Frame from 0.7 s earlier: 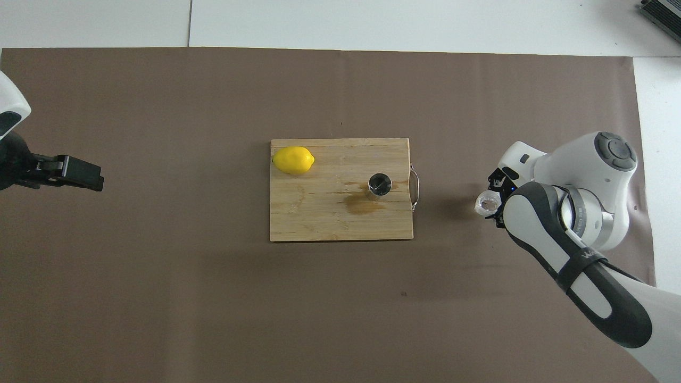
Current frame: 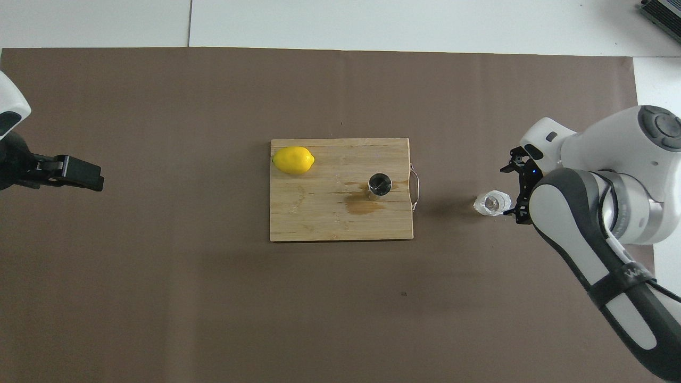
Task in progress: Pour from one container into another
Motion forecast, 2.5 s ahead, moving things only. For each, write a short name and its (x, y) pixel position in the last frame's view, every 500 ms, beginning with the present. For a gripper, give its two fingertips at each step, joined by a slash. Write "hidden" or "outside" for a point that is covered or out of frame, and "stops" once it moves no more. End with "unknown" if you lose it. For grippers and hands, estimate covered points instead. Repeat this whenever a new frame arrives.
robot's right gripper: (505, 171)/(507, 211) (532, 142)/(517, 184) (554, 140)/(517, 171) (588, 154)/(536, 163) (612, 160)/(554, 160) (614, 167)/(556, 167)

